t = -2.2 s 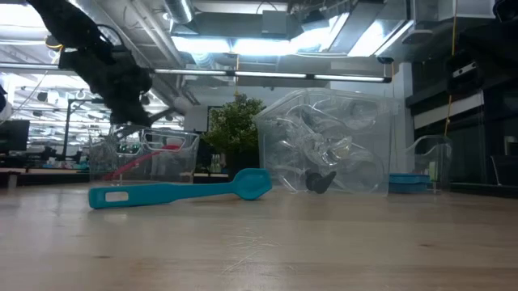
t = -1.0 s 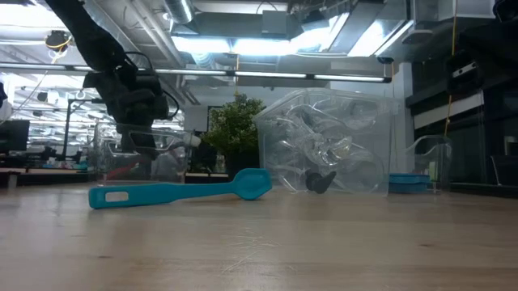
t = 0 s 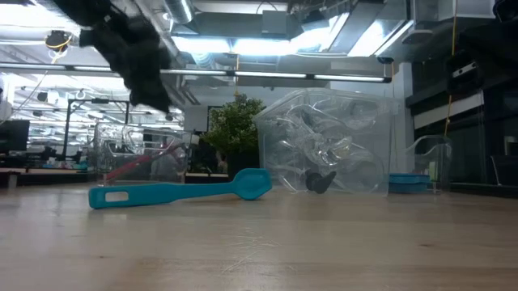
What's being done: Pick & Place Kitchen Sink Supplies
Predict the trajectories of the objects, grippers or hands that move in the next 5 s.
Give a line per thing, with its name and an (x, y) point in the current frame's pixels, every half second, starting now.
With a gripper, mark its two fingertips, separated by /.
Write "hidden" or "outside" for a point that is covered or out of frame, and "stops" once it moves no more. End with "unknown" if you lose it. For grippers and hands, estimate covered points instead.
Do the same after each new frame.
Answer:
teal dish brush: (183, 190) (183, 190) (183, 190) (183, 190) (183, 190) (185, 179) (191, 151) (197, 123) (194, 92) (191, 66) (186, 60)
robot's left gripper: (170, 113)/(171, 106) (173, 86)/(173, 80) (169, 88)/(165, 80) (181, 141)/(178, 135) (163, 193)/(162, 190) (169, 204)/(169, 204) (175, 194)/(175, 194) (178, 140)/(179, 140) (181, 87)/(181, 86) (178, 69)/(178, 69) (170, 74)/(170, 74)

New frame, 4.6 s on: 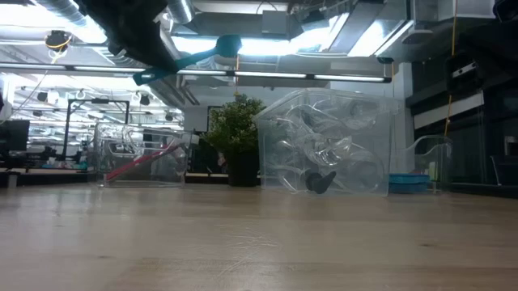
teal dish brush: (190, 61) (185, 60) (168, 81) (151, 102) (147, 111) (147, 114) (152, 107) (158, 98) (137, 105) (112, 133) (113, 156)
gray dish brush: (158, 157) (158, 157) (158, 157) (158, 157) (149, 159) (141, 161) stops
red dish brush: (144, 161) (144, 161) (144, 161) (144, 161) (135, 159) (126, 157) (128, 158) stops
shallow clear plastic bin: (142, 155) (142, 155) (142, 155) (142, 155) (126, 154) (109, 153) stops
robot's left gripper: (176, 71)/(176, 70) (168, 69)/(168, 69) (138, 80)/(139, 80) (135, 99)/(135, 100) (130, 128)/(130, 129) (129, 119)/(130, 120) (117, 113)/(118, 114) (151, 106)/(152, 106) (109, 117)/(110, 117) (95, 120)/(98, 121) (110, 122)/(113, 123)

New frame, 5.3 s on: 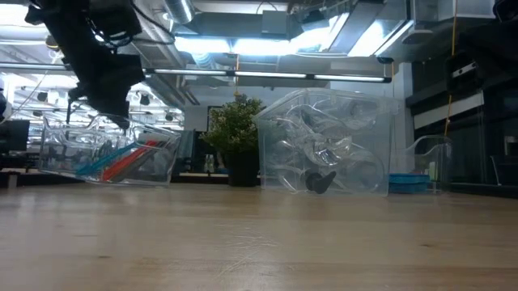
gray dish brush: (141, 161) (141, 161) (145, 162) (152, 163) (158, 164) stops
red dish brush: (132, 158) (132, 158) (135, 160) (141, 161) (146, 163) stops
robot's left gripper: (128, 127)/(129, 127) (135, 140)/(135, 140) (164, 131)/(164, 131) (184, 100)/(184, 100) (170, 29)/(170, 29) outside outside outside outside outside outside

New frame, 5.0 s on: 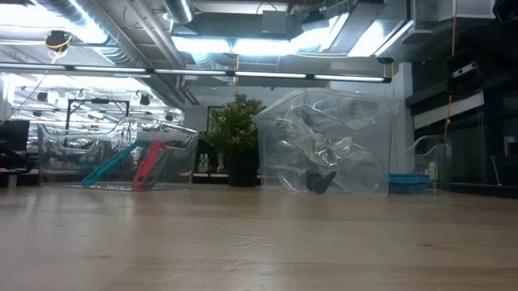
green dish brush: hidden (8, 199) (40, 114) (90, 62) (112, 42) (117, 35) (119, 29) (114, 59) (119, 85) (131, 103) (180, 44)
robot's left gripper: outside outside (7, 119)/(4, 119) (102, 77)/(101, 77) (125, 43)/(125, 43) (129, 29)/(128, 30) (133, 25)/(133, 26) (131, 39)/(131, 40) (128, 94)/(129, 94) (133, 107)/(134, 108) (181, 54)/(181, 54)

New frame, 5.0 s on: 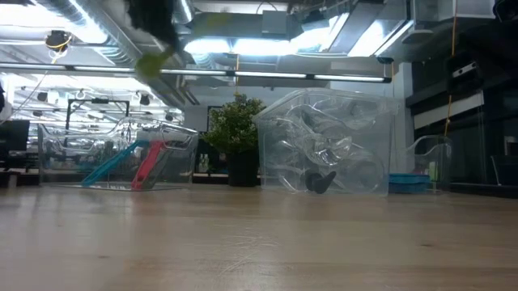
green dish brush: (180, 44) (158, 19) (125, 73) (91, 126) (66, 178) (68, 200) stops
robot's left gripper: (181, 54)/(181, 54) (185, 23)/(184, 20) (131, 142)/(128, 142) (120, 132)/(115, 133) (88, 188)/(74, 191) (97, 160)/(61, 167) (113, 94)/(110, 80) (157, 78)/(180, 58) (195, 46)/(212, 18) (191, 71)/(216, 50) (182, 69)/(214, 56)

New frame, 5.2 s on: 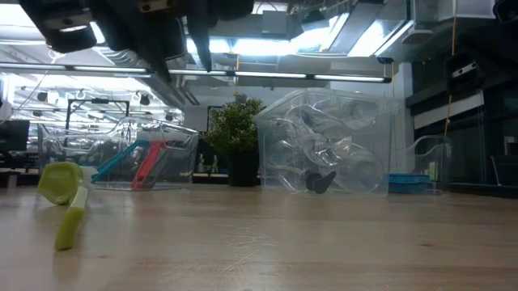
green dish brush: (68, 200) (68, 200) (68, 200) (68, 200) (102, 199) (115, 161) (119, 114) (124, 68) (134, 78) (147, 104) (154, 119)
robot's left gripper: (174, 77)/(208, 66) (98, 109)/(140, 108) (54, 166)/(99, 168) (51, 208)/(94, 208) (106, 208)/(112, 207) (150, 163)/(153, 163) (144, 113)/(147, 113) (140, 67)/(142, 66) (141, 65)/(142, 65) (158, 94)/(159, 94) (167, 123)/(169, 122)

